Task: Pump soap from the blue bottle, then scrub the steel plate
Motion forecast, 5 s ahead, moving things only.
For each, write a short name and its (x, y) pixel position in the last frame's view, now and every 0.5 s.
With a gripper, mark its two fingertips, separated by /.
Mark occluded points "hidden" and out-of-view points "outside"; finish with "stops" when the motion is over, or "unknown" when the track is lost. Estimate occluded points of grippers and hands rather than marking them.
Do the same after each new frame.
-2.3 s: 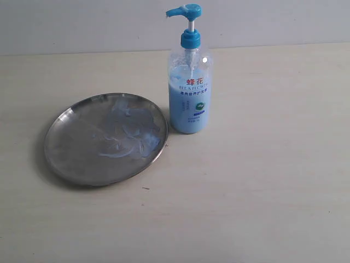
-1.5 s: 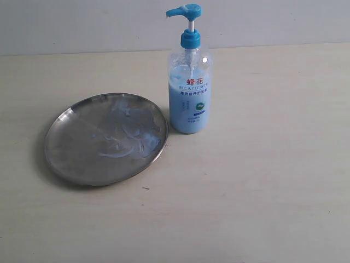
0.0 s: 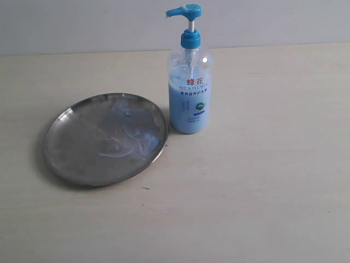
robot's right gripper: outside outside outside outside outside outside (296, 35)/(323, 24) (297, 9)/(323, 4) (229, 81)/(247, 68) (217, 99)/(235, 92) (212, 86)/(242, 80)

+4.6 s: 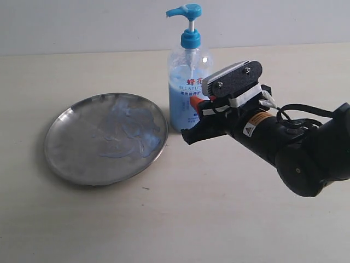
blue soap pump bottle: (190, 81) (190, 81) (190, 81) (179, 79) (179, 79) (179, 79) (179, 79) (179, 78) (179, 79) (186, 81) (191, 87)
robot's right gripper: (217, 94)/(235, 87) (212, 83)/(252, 77) (207, 58)/(247, 58) (193, 78)/(231, 70) (192, 86)/(232, 78) (188, 74)/(230, 68) (185, 82)/(225, 75) (188, 81)/(224, 76) (189, 81)/(225, 77) (195, 85)/(233, 81) (198, 91)/(237, 86)

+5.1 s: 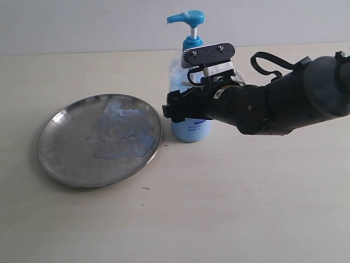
blue soap pump bottle: (191, 88) (190, 89) (189, 91) (188, 93) (187, 93) (185, 94) (185, 93) (184, 88) (182, 87) (178, 90) (174, 92)
robot's right gripper: (198, 91)/(236, 86) (197, 93)/(235, 86) (196, 96)/(234, 88) (195, 98)/(233, 89) (196, 98)/(233, 87) (195, 99)/(233, 87) (195, 97)/(233, 84) (195, 94)/(233, 79) (190, 94)/(226, 77) (197, 89)/(236, 75) (191, 97)/(231, 81)

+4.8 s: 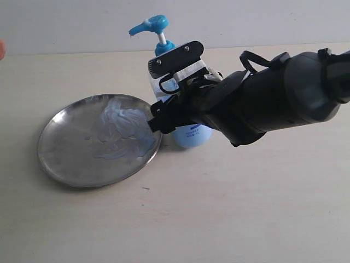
blue soap pump bottle: (176, 92) (170, 91) (166, 90) (165, 90) (165, 90) (165, 90) (166, 90) (165, 89) (164, 88) stops
robot's left gripper: outside outside outside outside (17, 29)/(18, 29) (32, 13)/(33, 13) (70, 2)/(70, 3) outside outside outside (125, 1)/(126, 1)
robot's right gripper: (189, 97)/(229, 82) (191, 98)/(229, 82) (184, 98)/(220, 78) (185, 99)/(220, 78) (185, 99)/(220, 78) (185, 99)/(220, 78) (185, 100)/(220, 79) (185, 98)/(223, 82) (183, 100)/(220, 81) stops

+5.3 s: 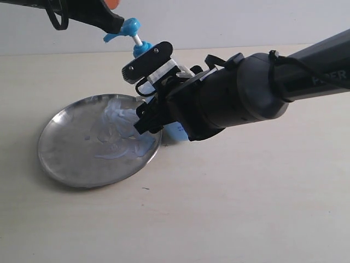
robot's left gripper: outside (125, 10)/(125, 10) (128, 10)/(128, 10) (131, 15)/(131, 15) (130, 15)/(131, 15) (132, 16)/(132, 17) (134, 19)/(134, 20) (141, 20)/(141, 21) (143, 21)/(143, 21) (144, 25)/(144, 25) (154, 28)/(155, 29)

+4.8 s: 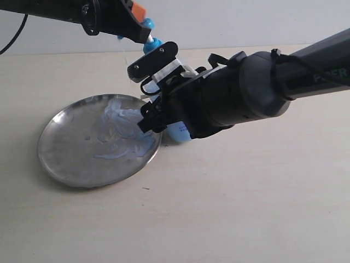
blue soap pump bottle: (167, 88) (169, 87) (169, 87) (166, 88) (165, 88) (165, 88) (168, 87) (178, 86) (188, 85) (199, 83) (203, 85)
round steel plate: (100, 141) (100, 141) (100, 141) (99, 141) (99, 141) (98, 141) (98, 141) (95, 142) (93, 142) stops
robot's left gripper: (148, 29)/(149, 29) (155, 29)/(155, 29) (154, 28)/(155, 28) (147, 20)/(148, 20) (129, 2)/(129, 3) outside (53, 11)/(54, 11) (43, 52)/(43, 53) (31, 58)/(31, 58) (32, 71)/(33, 71) (32, 75)/(33, 75)
robot's right gripper: (184, 102)/(220, 82) (185, 102)/(221, 83) (185, 102)/(221, 83) (185, 102)/(220, 82) (183, 103)/(218, 82) (183, 103)/(218, 82) (183, 100)/(220, 81) (181, 98)/(218, 83) (193, 90)/(231, 79) (207, 88)/(246, 82) (210, 90)/(249, 87)

